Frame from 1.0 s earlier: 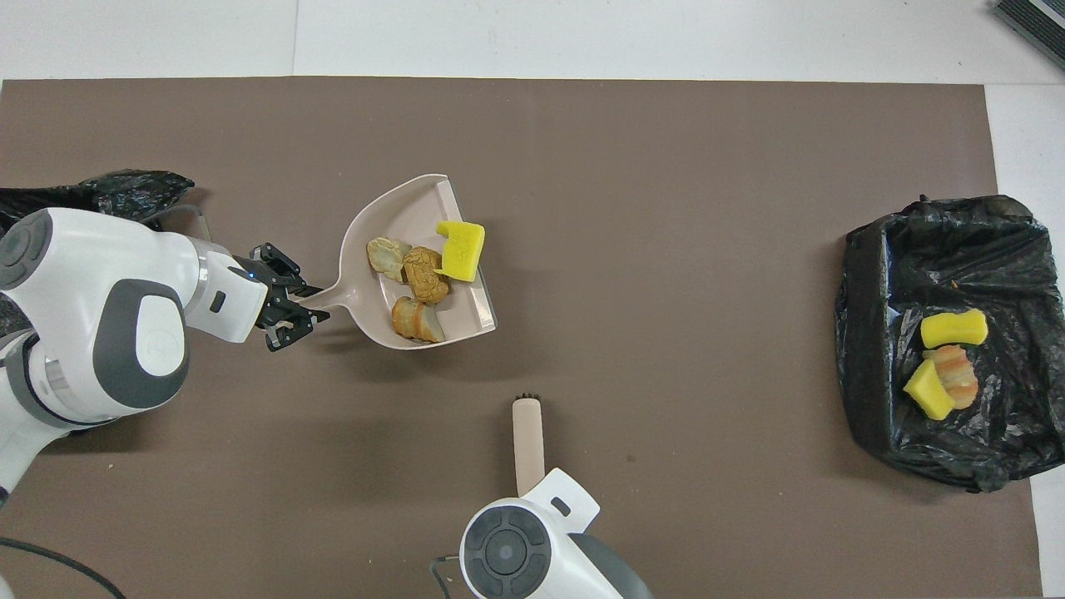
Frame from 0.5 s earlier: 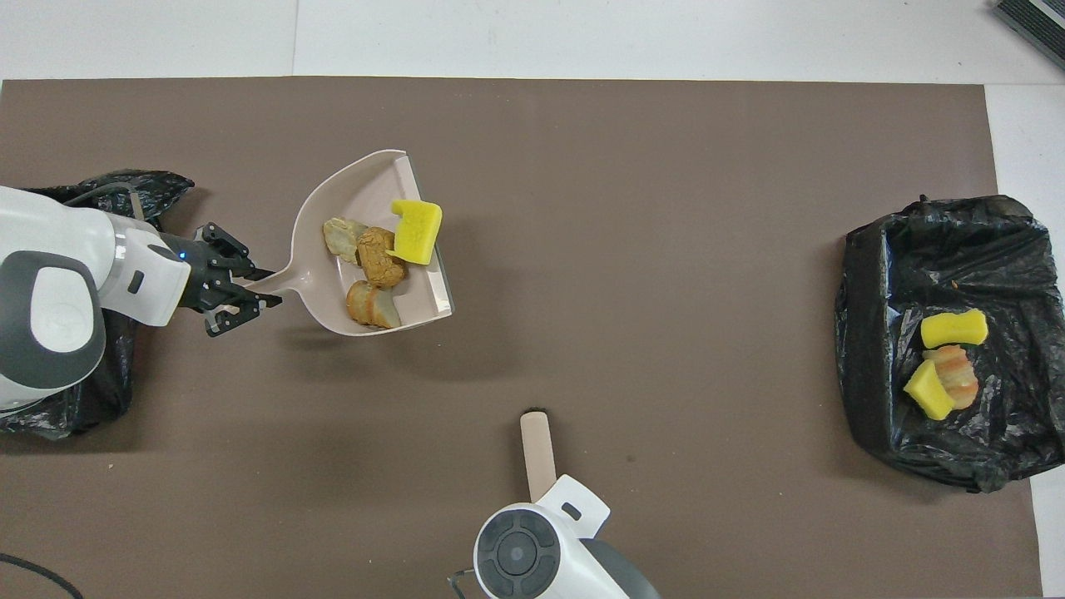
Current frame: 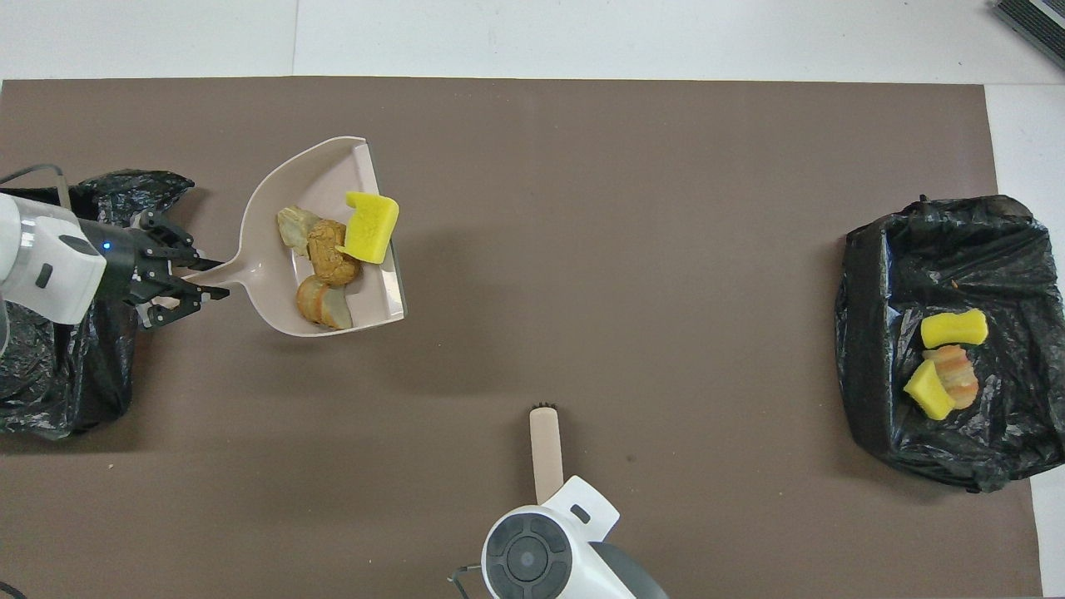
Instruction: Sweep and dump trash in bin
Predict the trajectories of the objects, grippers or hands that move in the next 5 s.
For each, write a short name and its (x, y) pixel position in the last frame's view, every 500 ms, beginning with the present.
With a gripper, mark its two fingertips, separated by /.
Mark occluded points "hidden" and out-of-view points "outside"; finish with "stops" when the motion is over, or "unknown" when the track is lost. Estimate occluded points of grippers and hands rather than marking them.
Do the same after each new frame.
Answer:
beige dustpan: (318, 241) (192, 253) (66, 288) (7, 302) (2, 266) hidden hidden (44, 232) (146, 208) (289, 211) (433, 227)
yellow sponge: (369, 226) (248, 241) (113, 283) (18, 317) (24, 335) (33, 333) (16, 341) (15, 341) (15, 341) hidden hidden
pale food scrap: (296, 226) (172, 236) (70, 261) hidden hidden (68, 213) (71, 216) hidden hidden hidden (72, 216)
brown nugget: (331, 251) (208, 263) (106, 293) hidden hidden (63, 289) (62, 308) (62, 310) (62, 310) (62, 310) hidden
crusty bread piece: (323, 303) (200, 315) (95, 344) hidden hidden (7, 339) hidden hidden hidden hidden hidden
robot's left gripper: (223, 290)/(220, 268) (97, 295)/(94, 271) outside outside outside outside outside outside (56, 296)/(31, 281) (267, 303)/(240, 300) (445, 308)/(422, 308)
robot's right gripper: (569, 555)/(551, 556) (578, 554)/(560, 555) (595, 543)/(535, 551) (631, 411)/(564, 411) (726, 321)/(655, 316) (813, 299)/(730, 286) (929, 278)/(835, 261) outside/(995, 297) (1063, 323)/(964, 312) (1063, 320)/(964, 309) outside/(968, 301)

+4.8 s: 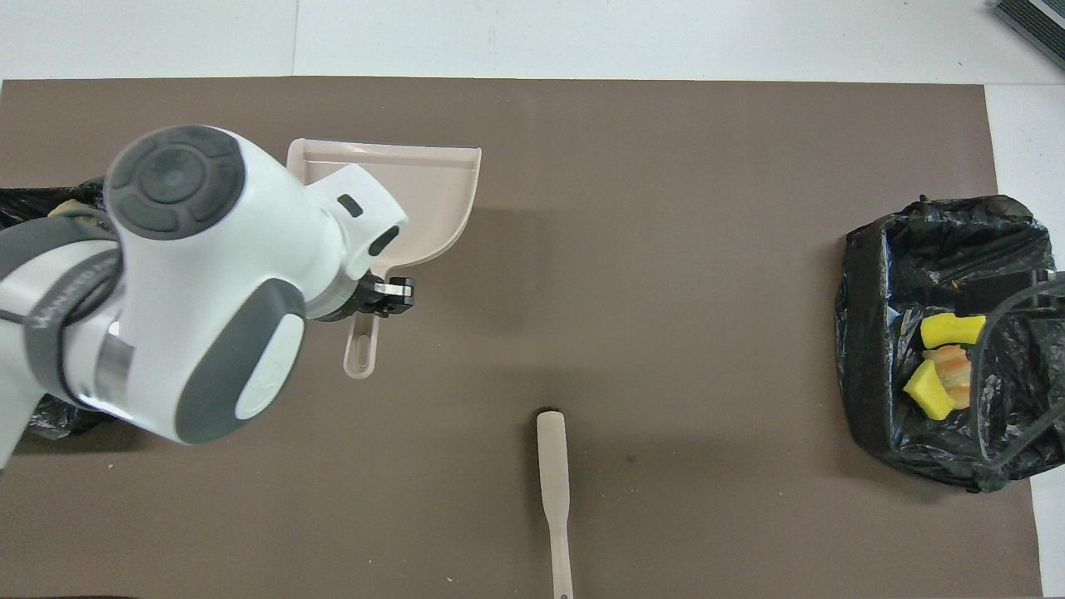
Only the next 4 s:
beige dustpan: (383, 220) (496, 238) (529, 251) stops
robot's left gripper: (380, 306)/(354, 305) (514, 318)/(493, 319) (547, 308)/(506, 311) (486, 252)/(421, 263) (335, 235)/(260, 238) (204, 273)/(121, 268) (143, 305)/(53, 297) (123, 299)/(29, 289) (124, 295)/(32, 280)

